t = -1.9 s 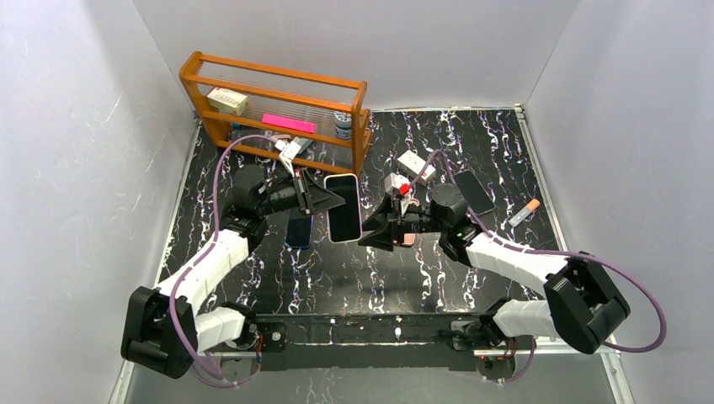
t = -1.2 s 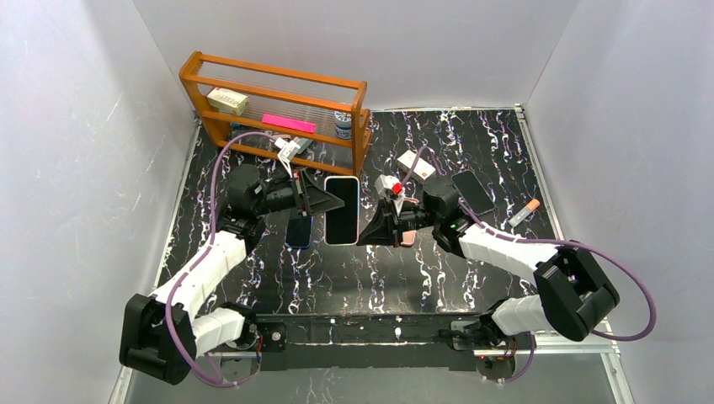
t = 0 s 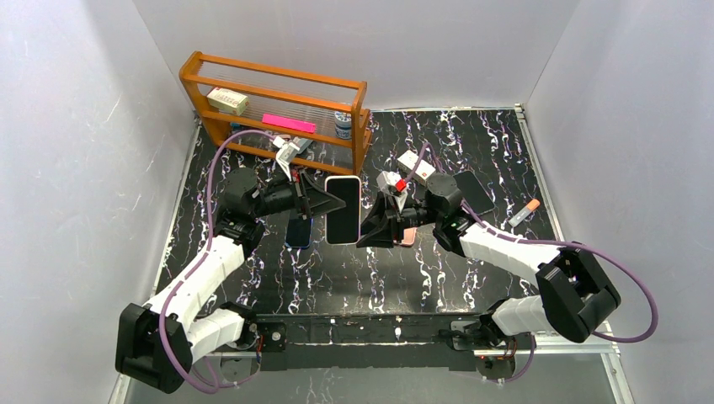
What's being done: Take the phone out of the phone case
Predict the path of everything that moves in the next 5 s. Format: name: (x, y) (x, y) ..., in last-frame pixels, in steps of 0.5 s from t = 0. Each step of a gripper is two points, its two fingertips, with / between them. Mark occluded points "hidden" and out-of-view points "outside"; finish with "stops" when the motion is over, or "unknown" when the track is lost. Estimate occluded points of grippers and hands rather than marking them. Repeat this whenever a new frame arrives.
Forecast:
black phone: (343, 210) (345, 211) (346, 208) (348, 207) (347, 203) (348, 200) (351, 200) (355, 193) (361, 199) (366, 207) (370, 213)
cream phone case: (343, 210) (345, 211) (346, 208) (348, 207) (347, 203) (348, 200) (351, 200) (355, 193) (362, 199) (367, 207) (372, 212)
robot's left gripper: (345, 201)/(346, 202) (347, 201)/(348, 202) (350, 198)/(351, 198) (352, 196)/(353, 197) (348, 191)/(349, 191) (351, 188)/(352, 188) (353, 189)/(354, 189) (344, 195)/(359, 195) (345, 199)/(370, 209) (356, 214)/(376, 228) (361, 219)/(375, 231)
robot's right gripper: (355, 245)/(353, 235) (355, 244)/(353, 238) (354, 241)/(353, 235) (354, 240)/(353, 234) (356, 233)/(355, 229) (354, 222)/(354, 219) (353, 216)/(353, 215) (358, 209)/(358, 208) (370, 219)/(371, 220) (373, 224)/(374, 225) (372, 226)/(373, 227)

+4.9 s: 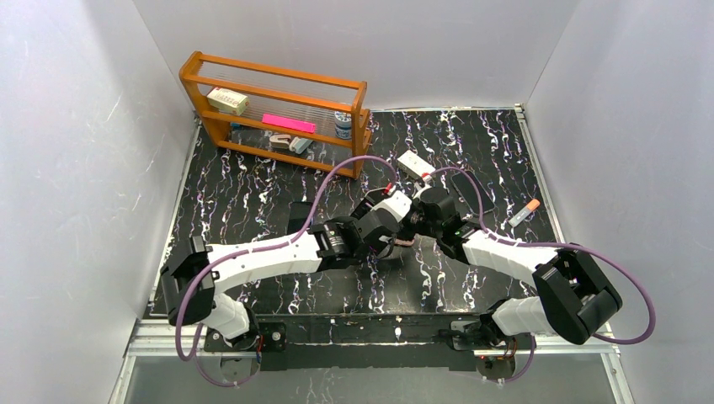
black phone: (369, 213) (373, 214) (374, 216) (365, 220) (351, 228) (336, 220) (324, 214) (322, 214) (322, 218) stops
cream phone case: (371, 212) (377, 213) (380, 213) (379, 206) (388, 188) (422, 194) (434, 205) (435, 212) (431, 219) stops
robot's left gripper: (361, 218)/(377, 231) (362, 220)/(371, 228) (366, 224)/(368, 225) (362, 231)/(364, 232) (347, 228)/(349, 229) (332, 225)/(334, 226) (325, 225)/(326, 226) (321, 227)/(323, 229) (318, 230)/(327, 237) (315, 227)/(331, 240) (308, 227)/(328, 239)
robot's right gripper: (372, 225)/(374, 227) (371, 225)/(373, 227) (372, 225)/(374, 226) (371, 225)/(373, 226) (387, 201)/(389, 203) (434, 199)/(436, 200) (433, 219)/(435, 220) (437, 224)/(439, 226) (436, 228)/(438, 230) (430, 231)/(434, 234) (425, 233)/(437, 238)

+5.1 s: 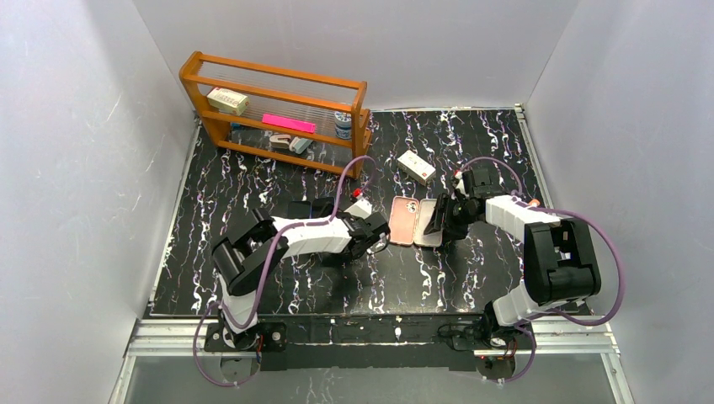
black phone: (473, 192) (473, 192) (472, 192) (472, 193) (471, 193) (469, 192) (467, 192) (465, 193) (458, 193) (425, 189) (380, 201)
clear phone case: (473, 192) (473, 192) (472, 192) (472, 193) (471, 193) (469, 192) (467, 192) (465, 193) (458, 193) (425, 189) (380, 201)
robot's left gripper: (307, 227)/(328, 240) (304, 232)/(330, 242) (304, 236)/(336, 242) (284, 204)/(320, 207) (266, 206)/(303, 209) (263, 207)/(299, 209) (259, 204)/(295, 203) (263, 199)/(298, 198) (293, 199)/(324, 197) (318, 198)/(345, 194) (333, 194)/(355, 187)
robot's right gripper: (425, 232)/(439, 237) (426, 227)/(450, 235) (440, 204)/(469, 211) (468, 193)/(497, 201) (457, 191)/(483, 196) (451, 195)/(479, 199) (453, 195)/(478, 198) (454, 193)/(477, 198) (449, 197)/(470, 206) (419, 190)/(438, 196) (369, 208)/(389, 207)

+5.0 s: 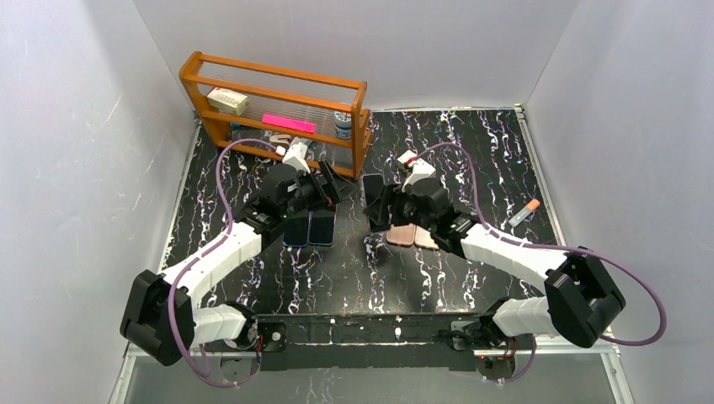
black phone: (376, 202) (355, 205) (348, 209) (332, 199) (328, 191) (332, 186) (332, 184) (334, 184) (336, 184) (343, 196) (347, 204)
clear phone case: (376, 202) (355, 205) (348, 209) (332, 199) (328, 191) (332, 186) (332, 184) (334, 184) (336, 184) (343, 196) (347, 204)
robot's left gripper: (334, 194)/(356, 187) (343, 205)/(357, 200) (349, 204)/(350, 203) (331, 195)/(333, 193) (327, 185)/(328, 184) (331, 182)/(332, 181) (332, 179)/(332, 178) (333, 180)/(333, 178) (337, 181)/(338, 180) (348, 193)/(349, 193) (352, 199)/(353, 200)
robot's right gripper: (366, 210)/(386, 208) (346, 215)/(366, 211) (341, 217)/(361, 211) (348, 211)/(366, 206) (348, 219)/(358, 218) (341, 216)/(345, 214) (340, 213)/(341, 212) (340, 218)/(341, 214) (354, 221)/(357, 209) (363, 239)/(362, 223) (359, 236)/(357, 226)

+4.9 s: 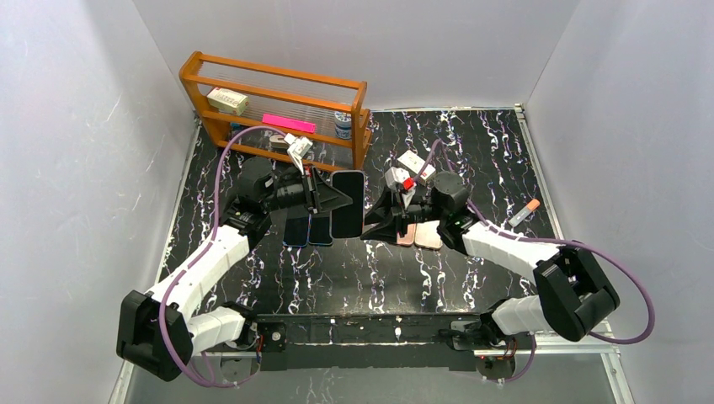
black phone: (347, 204) (347, 203) (346, 202) (346, 200) (346, 198) (345, 191) (345, 189) (355, 193) (357, 193) (360, 195) (366, 209)
clear phone case: (347, 204) (347, 203) (346, 202) (346, 200) (346, 198) (345, 191) (345, 189) (355, 193) (357, 193) (360, 195) (366, 209)
robot's left gripper: (351, 199)/(352, 199) (352, 199)/(353, 200) (352, 195)/(352, 196) (351, 193)/(352, 194) (351, 191)/(352, 192) (350, 187)/(350, 187) (350, 183)/(351, 184) (362, 189)/(362, 189) (361, 186)/(366, 186) (336, 196)/(357, 194) (342, 205)/(373, 214)
robot's right gripper: (359, 237)/(357, 224) (357, 235)/(357, 235) (353, 229)/(352, 226) (360, 240)/(358, 228) (358, 231)/(357, 224) (359, 222)/(359, 219) (361, 219)/(360, 212) (361, 212)/(360, 207) (361, 209)/(361, 208) (364, 212)/(364, 212) (368, 223)/(369, 224)

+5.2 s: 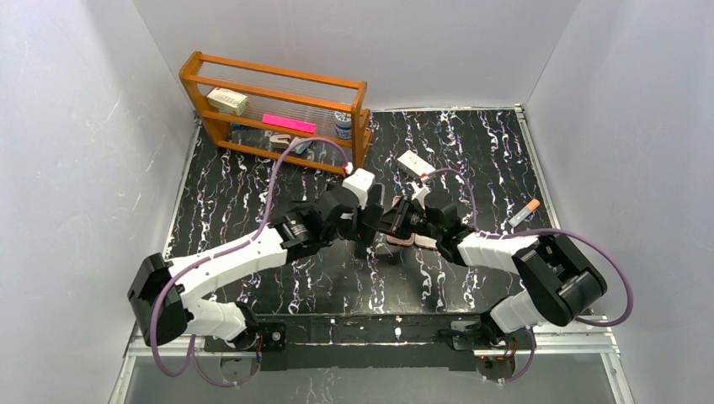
black phone: (369, 215) (361, 215) (364, 215) (369, 214) (369, 214) (363, 217) (358, 217) (352, 216) stops
clear phone case: (369, 215) (361, 215) (365, 214) (370, 213) (373, 210) (386, 197) (426, 176) (445, 180) (450, 181) (454, 192) (459, 208)
robot's left gripper: (346, 212)/(375, 226) (355, 217)/(372, 229) (358, 219)/(371, 229) (361, 220)/(368, 226) (361, 224)/(363, 226) (355, 225)/(357, 227) (352, 227)/(354, 228) (347, 227)/(349, 228) (342, 232)/(345, 235) (336, 227)/(348, 240) (330, 226)/(353, 241)
robot's right gripper: (369, 224)/(370, 225) (369, 224)/(370, 225) (368, 225)/(369, 226) (369, 224)/(371, 226) (368, 225)/(370, 227) (373, 203)/(374, 205) (425, 187)/(427, 189) (440, 198)/(441, 199) (446, 197)/(448, 199) (451, 208)/(453, 209) (461, 222)/(463, 223)

